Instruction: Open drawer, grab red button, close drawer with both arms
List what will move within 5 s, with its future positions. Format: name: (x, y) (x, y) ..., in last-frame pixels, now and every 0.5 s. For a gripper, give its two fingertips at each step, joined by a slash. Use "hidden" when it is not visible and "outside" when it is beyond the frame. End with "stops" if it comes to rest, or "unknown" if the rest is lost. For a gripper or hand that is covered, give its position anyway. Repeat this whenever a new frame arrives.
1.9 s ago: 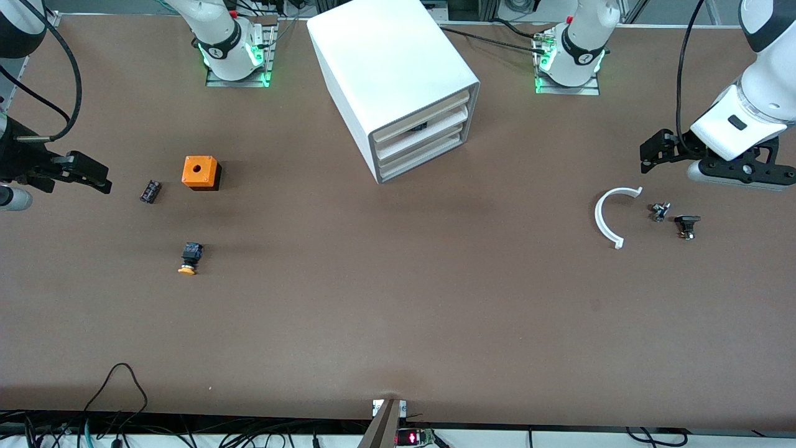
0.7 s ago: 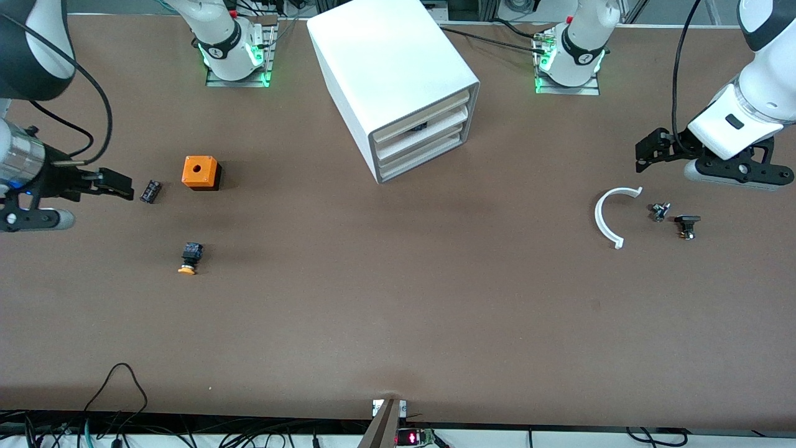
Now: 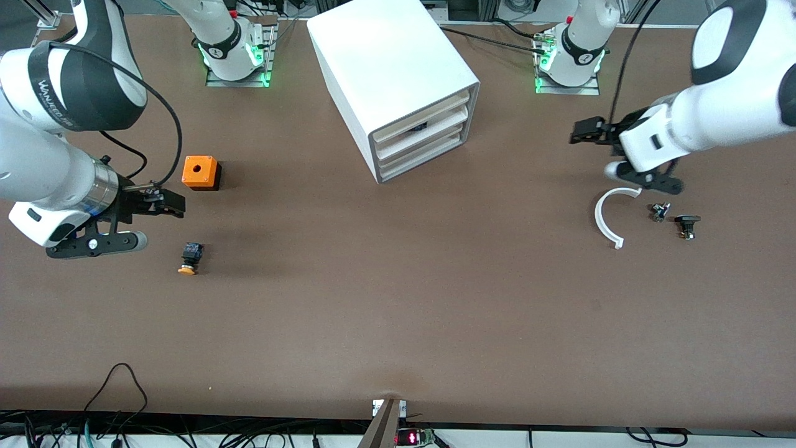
white drawer: (407, 92) (407, 92) (407, 92) (407, 92) (407, 92) (407, 92) (407, 92) (421, 123) (431, 143) (436, 153) (439, 158)
red push button with black body: (415, 126) (415, 126) (415, 126) (415, 126) (415, 126) (415, 126) (416, 126) (429, 151) (438, 168) (442, 180) (444, 185)
robot's left gripper: (571, 139)/(609, 151) (512, 151)/(535, 169) (477, 151)/(490, 171) (460, 137)/(465, 155) (444, 127)/(448, 142) (438, 120)/(440, 132) (437, 123)/(437, 126) (449, 142)/(450, 144) (470, 173)/(471, 176) (475, 185)/(477, 192) (489, 180)/(497, 197)
robot's right gripper: (132, 218)/(179, 213) (166, 214)/(213, 214) (215, 196)/(259, 205) (259, 179)/(299, 195) (296, 171)/(331, 191) (318, 176)/(349, 200) (340, 180)/(368, 209) (363, 187)/(386, 218) (399, 180)/(419, 212) (428, 173)/(447, 203) (439, 170)/(457, 198)

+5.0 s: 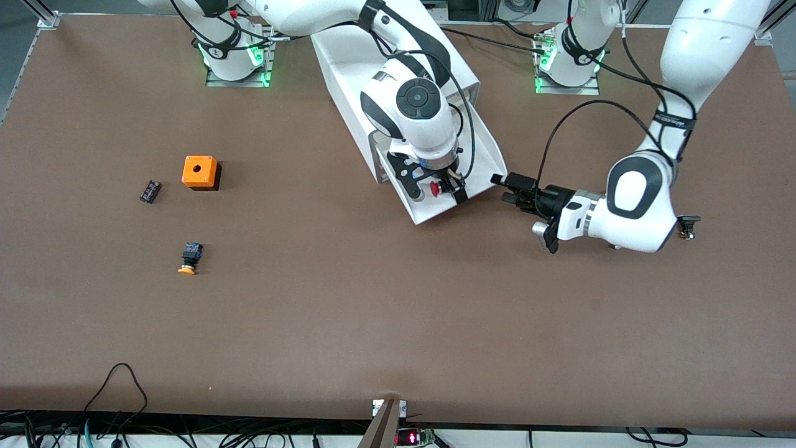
white drawer: (439, 158) (439, 158) (439, 158) (439, 158) (439, 158) (439, 158) (439, 158) (439, 158) (431, 145) (420, 121) (411, 103)
red push button with black body: (444, 185) (444, 185) (443, 190) (405, 206) (358, 223) (304, 241) (250, 259) (217, 267) (219, 262) stops
robot's left gripper: (491, 179)/(500, 196) (515, 172)/(536, 185) (546, 175)/(579, 185) (577, 183)/(622, 195) (572, 203)/(619, 206) (521, 220)/(561, 211) (486, 227)/(518, 213) (461, 220)/(491, 205) (446, 207)/(476, 192) (425, 179)/(455, 165) (418, 166)/(448, 153)
robot's right gripper: (439, 170)/(457, 198) (443, 171)/(457, 194) (445, 181)/(452, 194) (415, 199)/(424, 213) (344, 211)/(360, 220) (263, 242)/(281, 244) (224, 256)/(241, 254) (207, 262)/(223, 260) (213, 256)/(227, 255) (213, 254)/(227, 253) (200, 259)/(227, 258)

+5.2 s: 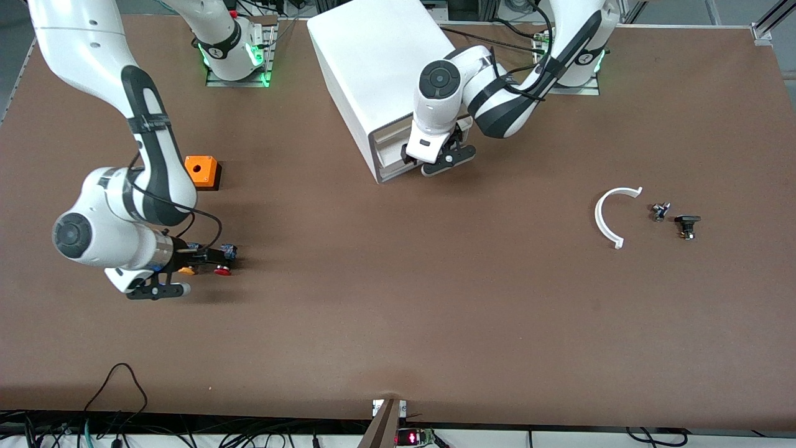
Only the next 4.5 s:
robot's left gripper: (414, 161)/(444, 148) (410, 153)/(440, 141) (409, 152)/(439, 139) (410, 152)/(440, 138) (411, 151)/(441, 137) (424, 158)/(456, 144) (472, 176)/(510, 167) (540, 183)/(587, 184) (627, 179)/(677, 185) (640, 178)/(689, 181)
robot's right gripper: (187, 262)/(220, 260) (137, 238)/(176, 235) (91, 193)/(136, 190) (69, 162)/(119, 159) (57, 161)/(109, 159) stops

